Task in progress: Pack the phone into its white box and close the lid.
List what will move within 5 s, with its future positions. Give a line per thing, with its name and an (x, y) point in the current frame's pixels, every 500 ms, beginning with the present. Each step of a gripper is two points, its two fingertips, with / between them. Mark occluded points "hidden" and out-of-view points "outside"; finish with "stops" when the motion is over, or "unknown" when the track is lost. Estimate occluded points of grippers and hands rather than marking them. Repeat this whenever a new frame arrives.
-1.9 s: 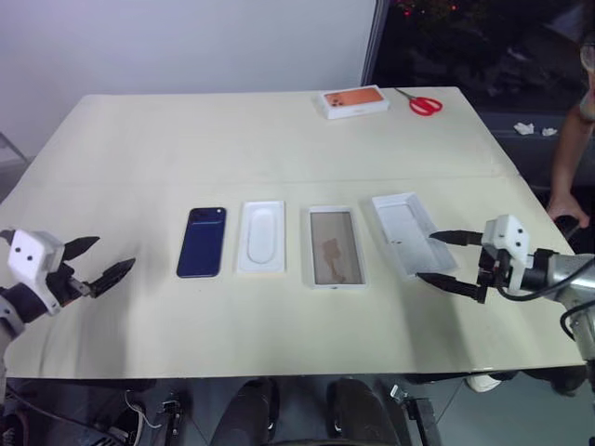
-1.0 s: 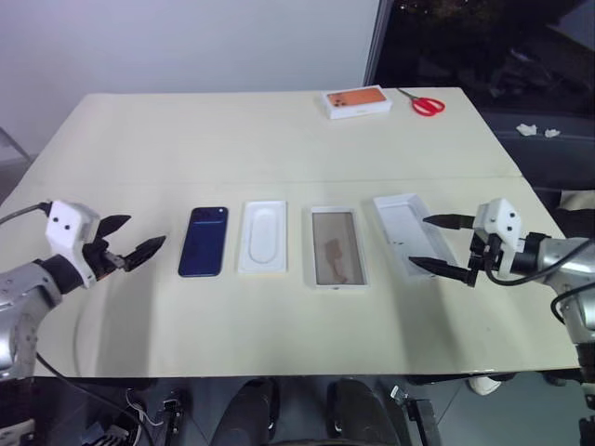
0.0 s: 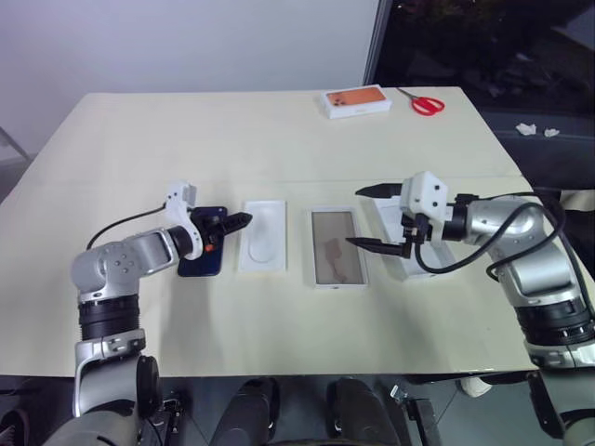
white insert tray: (262, 236) (262, 236) (274, 236) (276, 235) (264, 232) (256, 223) (256, 213) (257, 204) (283, 216) (294, 230) (297, 236)
white box base with brown interior: (337, 247) (337, 247) (337, 247) (337, 247) (337, 247) (329, 246) (309, 243) (293, 241) stops
left gripper: (244, 221)/(253, 216) (260, 234)/(270, 228) (258, 241)/(266, 234) (257, 239)/(261, 235) (245, 235)/(249, 232) (236, 224)/(240, 221) (237, 215)/(240, 212) (237, 208)/(241, 204) (263, 219)/(267, 215) (275, 231)/(279, 227) (274, 229)/(281, 223)
right gripper: (355, 192)/(345, 239) (352, 191)/(342, 239) (351, 190)/(340, 238) (351, 189)/(340, 236) (335, 240)/(331, 287) (319, 265)/(318, 302) (299, 270)/(299, 289) (282, 267)/(282, 282) (331, 237)/(326, 270) (351, 222)/(343, 260) (348, 217)/(339, 255)

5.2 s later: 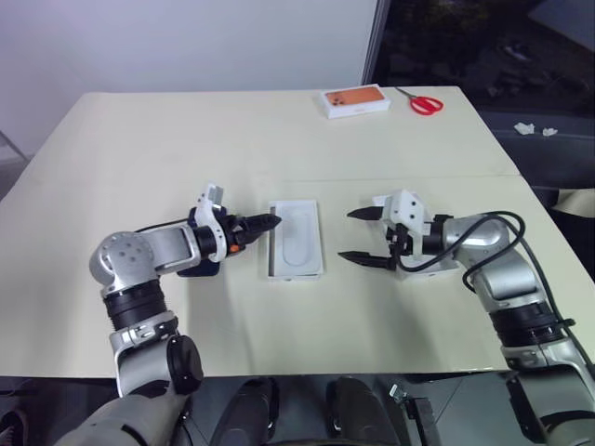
dark blue phone: (202, 242) (202, 242) (202, 242) (202, 242) (202, 242) (201, 242) (199, 242) (197, 242) (202, 242) (213, 242) (223, 242)
white insert tray: (297, 237) (299, 237) (299, 237) (295, 237) (286, 238) (284, 238) (282, 238) (281, 239) (282, 239) (285, 241) (288, 242)
white box base with brown interior: (293, 241) (293, 241) (292, 241) (290, 241) (285, 241) (283, 241) (282, 241) (281, 242) (282, 242) (285, 243) (288, 243)
left gripper: (273, 226)/(282, 218) (236, 205)/(248, 204) (205, 217)/(232, 238) (210, 224)/(241, 238) (212, 227)/(244, 239) (203, 231)/(229, 240) (188, 237)/(205, 240) (173, 243)/(181, 240) (181, 246)/(187, 240) (194, 246)/(202, 238) (206, 246)/(217, 237)
right gripper: (347, 215)/(337, 254) (323, 215)/(315, 244) (299, 228)/(294, 233) (298, 236)/(295, 242) (291, 237)/(288, 243) (281, 234)/(278, 241) (256, 238)/(252, 245) (231, 243)/(227, 250) (230, 244)/(227, 252) (236, 243)/(232, 250) (242, 242)/(238, 249)

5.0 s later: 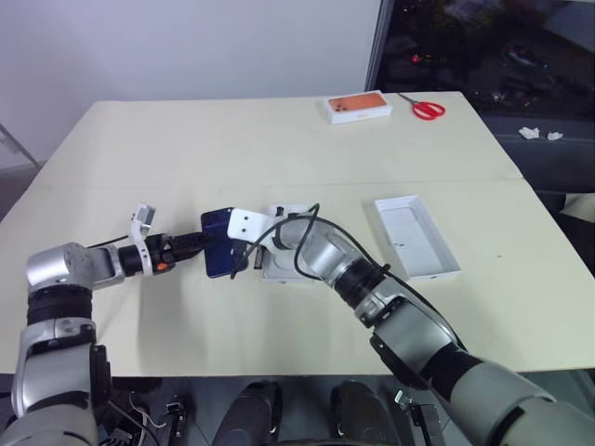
dark blue phone: (223, 242) (223, 239) (222, 238) (219, 237) (216, 238) (218, 237) (216, 233) (230, 221) (225, 215) stops
white box lid: (416, 238) (412, 236) (413, 236) (411, 236) (406, 234) (405, 234) (403, 233) (411, 233) stops
left gripper: (206, 246)/(217, 237) (209, 239)/(219, 229) (211, 239)/(222, 230) (219, 244)/(229, 235) (214, 248)/(222, 242) (217, 250)/(223, 245) (216, 246)/(220, 241) (231, 235)/(234, 230) (227, 229)/(230, 223) stops
right gripper: (242, 242)/(238, 249) (242, 242)/(238, 249) (242, 242)/(238, 249) (241, 242)/(237, 249) (240, 242)/(236, 250) (240, 238)/(236, 245) (247, 217)/(239, 229) (278, 210)/(265, 246) (285, 242)/(278, 273) (288, 264)/(287, 285) (283, 265)/(282, 282)

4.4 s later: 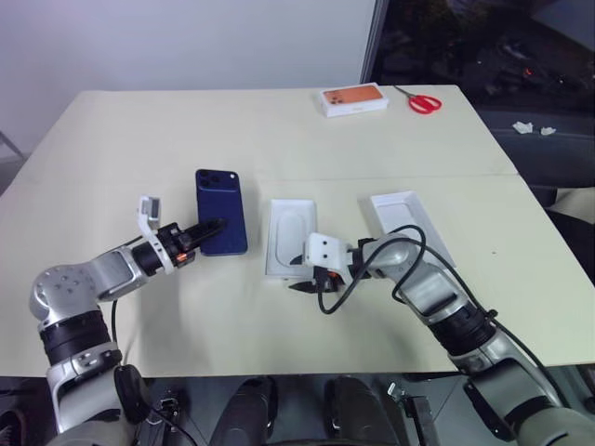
dark blue phone: (221, 212) (222, 211) (222, 211) (220, 210) (216, 208) (211, 206) (224, 215) (241, 225) (259, 236) stops
white insert tray: (291, 237) (286, 237) (282, 237) (269, 238) (266, 240) stops
white box base with brown interior: (291, 239) (286, 239) (282, 239) (269, 240) (266, 242) stops
left gripper: (223, 227)/(227, 221) (224, 226)/(228, 220) (225, 225)/(228, 220) (223, 224)/(227, 219) (218, 222)/(222, 217) (214, 221)/(218, 215) (225, 229)/(229, 224) (241, 240)/(246, 235) (258, 250)/(262, 245) (256, 249)/(263, 242) (255, 247)/(263, 238)
right gripper: (289, 264)/(288, 286) (284, 265)/(283, 282) (279, 266)/(277, 278) (265, 264)/(262, 273) (264, 257)/(261, 265) (263, 250)/(259, 256) (272, 238)/(266, 250) (292, 222)/(282, 241) (311, 206)/(297, 233) (308, 206)/(294, 234) (304, 206)/(290, 234)

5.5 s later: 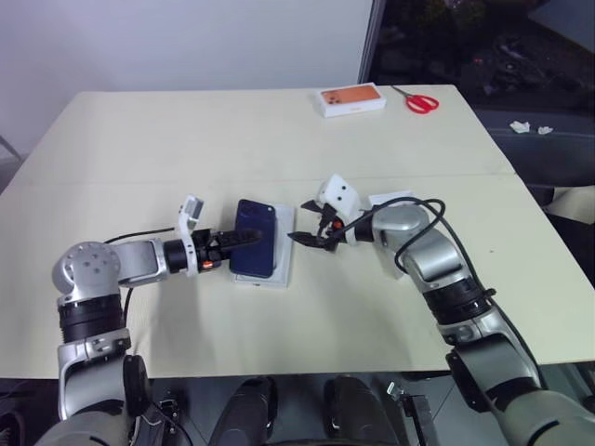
dark blue phone: (254, 238) (259, 239) (261, 241) (262, 242) (267, 243) (269, 243) (279, 243) (314, 239) (324, 238) (331, 237) (334, 238)
white insert tray: (266, 243) (266, 243) (266, 244) (267, 244) (267, 244) (269, 244) (279, 244) (314, 240) (324, 239) (331, 238) (334, 239)
white box base with brown interior: (266, 245) (266, 245) (266, 245) (267, 245) (267, 245) (269, 245) (279, 245) (314, 241) (324, 240) (331, 239) (334, 240)
white box lid: (411, 233) (411, 233) (411, 233) (411, 233) (411, 233) (413, 234) (417, 236) (427, 241) (427, 238) stops
left gripper: (253, 245)/(263, 234) (255, 248)/(266, 238) (249, 245)/(259, 238) (248, 237)/(256, 231) (261, 234)/(267, 230) (217, 230)/(222, 227) (242, 243)/(247, 243) (283, 239)/(288, 240) (277, 231)/(281, 232) (271, 220)/(275, 222) (223, 219)/(244, 239)
right gripper: (300, 206)/(287, 234) (298, 205)/(285, 233) (298, 204)/(284, 233) (296, 203)/(283, 232) (296, 203)/(283, 232) (307, 219)/(298, 240) (315, 243)/(310, 246) (345, 235)/(341, 238) (369, 230)/(366, 234) (383, 222)/(379, 226) (388, 231)/(382, 253)

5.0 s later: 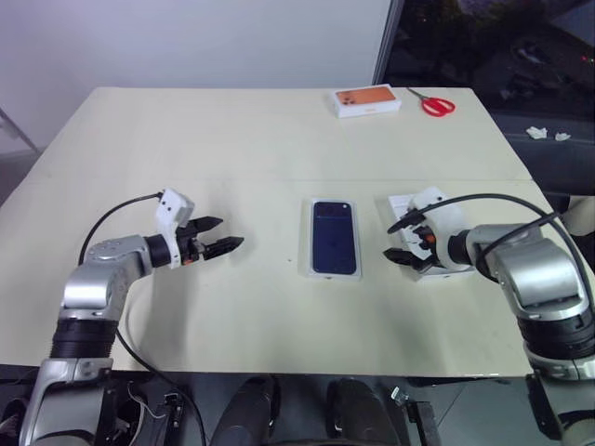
white box lid: (430, 237) (430, 236) (419, 230) (355, 199) (278, 164) (270, 181) (269, 208) (272, 217) (276, 219) (280, 219) (293, 221)
left gripper: (223, 219)/(244, 239) (218, 211)/(239, 238) (229, 220)/(247, 256) (220, 209)/(241, 240) (208, 195)/(234, 221) (213, 200)/(239, 224) (217, 203)/(243, 227) (218, 203)/(243, 226) (245, 218)/(258, 229) (263, 219)/(268, 223) (283, 216)/(286, 219)
right gripper: (388, 231)/(382, 253) (399, 259)/(388, 265) (404, 255)/(400, 257) (345, 223)/(341, 222) (275, 187)/(271, 182) (269, 202)/(263, 198) (269, 234)/(263, 230) (270, 232)/(265, 228) (272, 229)/(267, 225) (279, 237)/(269, 217) (343, 213)/(323, 213)

